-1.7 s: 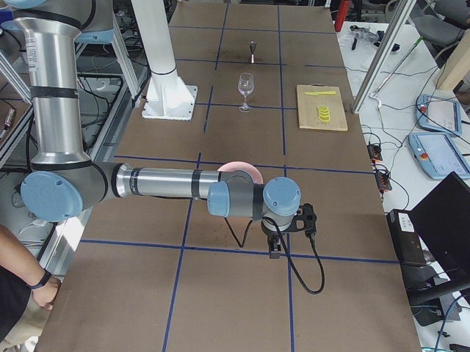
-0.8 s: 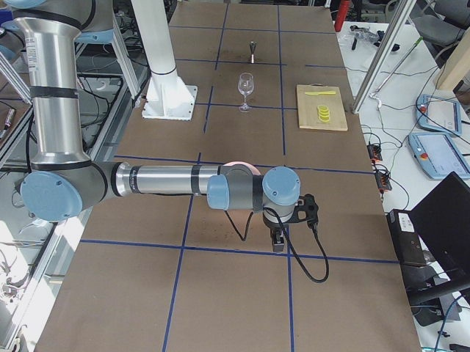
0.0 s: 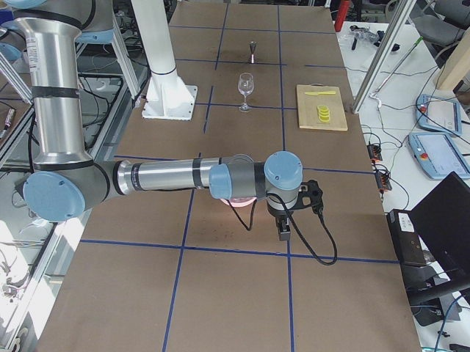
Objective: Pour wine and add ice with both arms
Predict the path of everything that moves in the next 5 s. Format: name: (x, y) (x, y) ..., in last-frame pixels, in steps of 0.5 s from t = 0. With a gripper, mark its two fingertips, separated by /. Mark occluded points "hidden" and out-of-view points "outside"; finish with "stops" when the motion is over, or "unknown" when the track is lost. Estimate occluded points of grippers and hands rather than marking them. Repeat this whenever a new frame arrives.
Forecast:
robot's left gripper: outside/(268, 5) (254, 12)/(253, 17) (244, 28)/(244, 33) (241, 41)/(242, 48) (247, 45)/(247, 53) (250, 48)/(251, 56) (251, 52)/(252, 60) (252, 53)/(253, 59) (253, 52)/(254, 57) (253, 53)/(254, 56) (254, 49)/(255, 51)
robot's right gripper: (277, 207)/(282, 234) (276, 207)/(280, 234) (278, 202)/(283, 228) (281, 195)/(283, 221) (282, 191)/(283, 218) (281, 190)/(283, 216) (282, 188)/(283, 214) (282, 185)/(283, 211) stops

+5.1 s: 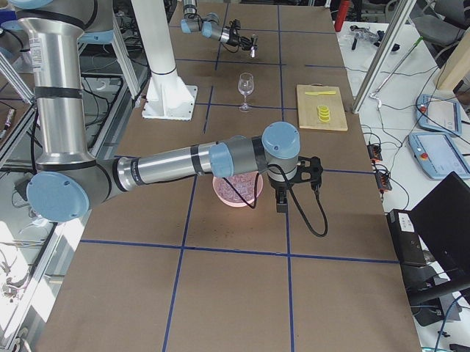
steel jigger: (253, 46) (256, 42) (259, 38) (261, 34) (260, 37) (258, 44) (256, 49) (254, 53) (253, 55) stops
robot's left gripper: (254, 49)/(255, 50) (255, 43)/(255, 45) (260, 38)/(260, 40) (264, 36)/(264, 38) (262, 41)/(261, 43) (262, 45)/(261, 48) (260, 55)/(259, 58) (257, 59)/(255, 62) stops
robot's right gripper: (282, 181)/(282, 207) (278, 166)/(277, 190) (274, 156)/(274, 177) (262, 157)/(261, 178) (249, 166)/(247, 187) (246, 168)/(244, 188) (245, 166)/(243, 186) stops

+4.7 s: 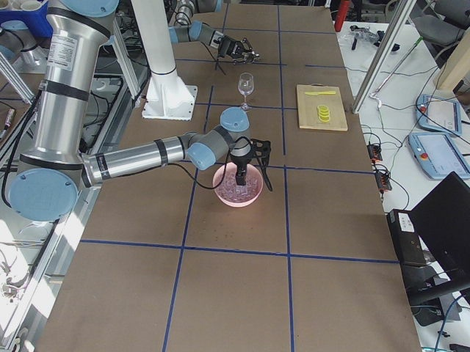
steel jigger: (250, 56) (251, 56) (251, 56) (252, 56) (253, 55) (253, 54) (255, 49) (257, 44) (258, 38) (259, 31) (260, 24)
robot's left gripper: (256, 59)/(255, 63) (257, 59)/(255, 63) (257, 58)/(255, 62) (258, 57)/(256, 60) (258, 56)/(256, 60) (258, 54)/(257, 57) (261, 50)/(260, 53) (263, 45)/(262, 49) (264, 37)/(262, 41) (264, 28)/(263, 32) (264, 24)/(263, 27)
robot's right gripper: (246, 164)/(243, 183) (246, 164)/(243, 183) (246, 164)/(243, 183) (246, 164)/(243, 183) (246, 164)/(243, 183) (246, 164)/(243, 184) (247, 164)/(244, 184) (247, 167)/(244, 187) (244, 170)/(242, 188) (239, 177)/(237, 194) (237, 180)/(236, 194)

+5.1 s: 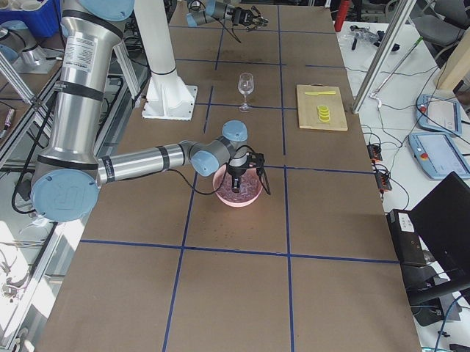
steel jigger: (260, 22) (260, 24) (260, 26) (260, 28) (258, 37) (257, 44) (256, 49) (256, 50) (256, 52) (256, 52) hidden
clear ice cube: (236, 192) (241, 182) (247, 172) (252, 163) (258, 149) (259, 142) (261, 133) (263, 125) (266, 116) (264, 107) (264, 97)
robot's left gripper: (264, 23)/(263, 27) (264, 23)/(264, 27) (264, 26)/(263, 29) (262, 32)/(261, 35) (259, 39)/(259, 42) (258, 47)/(257, 49) (258, 52)/(257, 54) (258, 52)/(257, 54) (258, 52)/(257, 55) (257, 51)/(256, 56) (253, 48)/(250, 56)
robot's right gripper: (237, 182)/(236, 193) (238, 184)/(238, 189) (245, 175)/(244, 180) (252, 158)/(252, 163) (257, 144)/(257, 149) (259, 136)/(259, 141) (259, 135)/(259, 140) (260, 132)/(260, 137) (264, 115)/(265, 121) (264, 103)/(264, 108) (263, 95)/(263, 100)

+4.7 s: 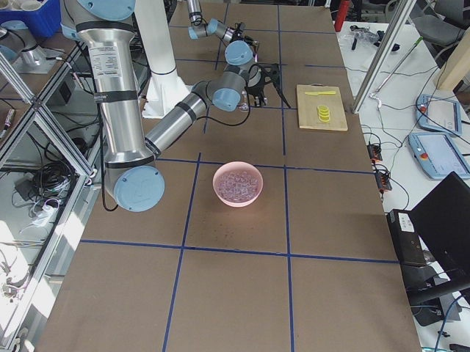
clear ice cube: (264, 102) (264, 93) (265, 85) (265, 76) (258, 75) (250, 75) (248, 75) (247, 76) (246, 77) hidden hidden
robot's left gripper: (256, 50)/(254, 57) (251, 48)/(247, 56) (242, 50)/(237, 57) (232, 47)/(228, 54) (235, 37)/(231, 45) (242, 29)/(238, 36) (250, 21)/(246, 29) (257, 12)/(254, 21) (268, 2)/(263, 11) outside/(278, 7) outside/(286, 0)
robot's right gripper: (263, 100)/(263, 105) (263, 88)/(264, 93) (263, 81)/(264, 86) (263, 75)/(263, 80) (257, 70)/(257, 75) (248, 70)/(248, 74) (245, 72)/(245, 76) (244, 65)/(245, 78) (249, 62)/(249, 78) (269, 83)/(270, 99) (282, 122)/(288, 137)

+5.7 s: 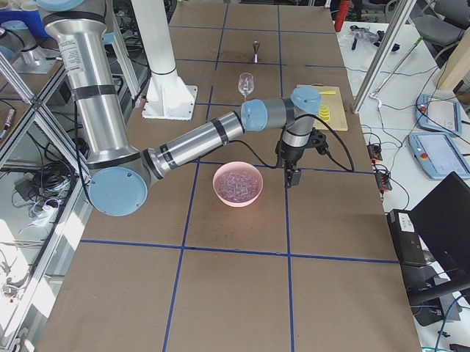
robot's right gripper: (276, 172)/(284, 192) (269, 185)/(275, 207) (268, 196)/(271, 221) (264, 207)/(266, 233) (258, 220)/(259, 246) (256, 226)/(257, 253) stops

